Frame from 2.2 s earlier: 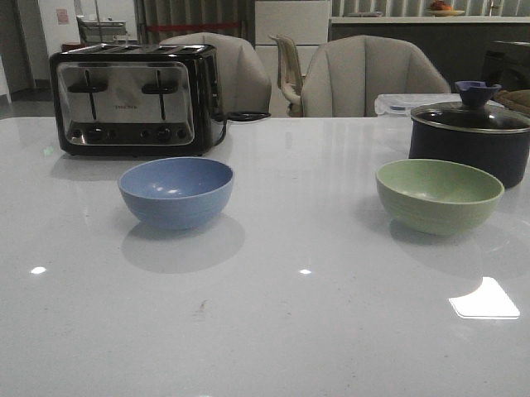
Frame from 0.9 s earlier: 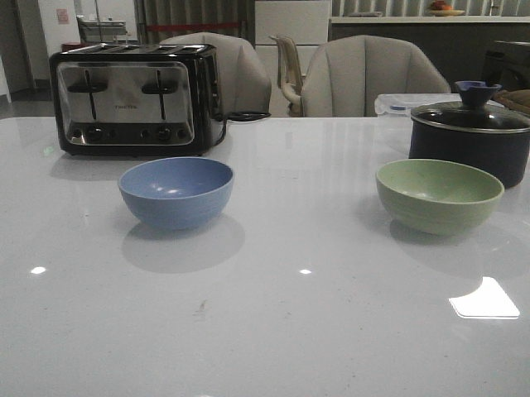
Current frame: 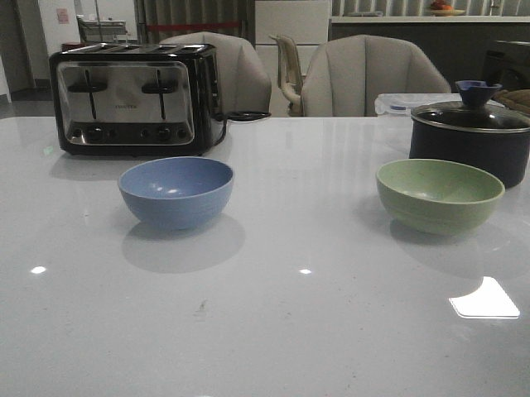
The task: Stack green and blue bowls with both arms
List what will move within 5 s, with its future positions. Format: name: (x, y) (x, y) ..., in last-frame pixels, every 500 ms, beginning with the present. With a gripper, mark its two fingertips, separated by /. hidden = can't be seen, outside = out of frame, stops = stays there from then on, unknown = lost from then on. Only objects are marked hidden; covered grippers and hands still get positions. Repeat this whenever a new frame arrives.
green bowl: (440, 196) (440, 196) (440, 196) (440, 196) (438, 196) (432, 186) (387, 175) (314, 209) (301, 232) stops
robot's right gripper: outside outside outside (504, 146)/outside (456, 197)/(506, 199) (467, 202)/(484, 203) (424, 156)/(441, 155) (338, 213)/(354, 211) (323, 221)/(364, 216) (398, 100)/(449, 94) outside

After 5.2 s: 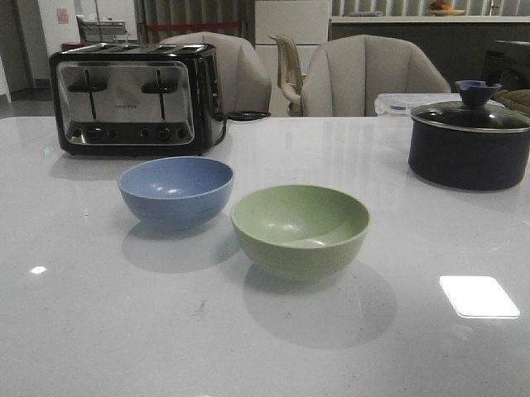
blue bowl: (176, 193) (175, 192) (173, 192) (171, 192) (171, 193) (212, 193) (263, 193) (301, 199) (299, 203) stops
robot's left gripper: outside outside (97, 154)/(127, 157) (117, 185)/(144, 187) (130, 194)/(140, 195) (127, 128)/(136, 129) (226, 126)/(236, 127) (256, 181)/(272, 185) (231, 59)/(266, 60) outside outside

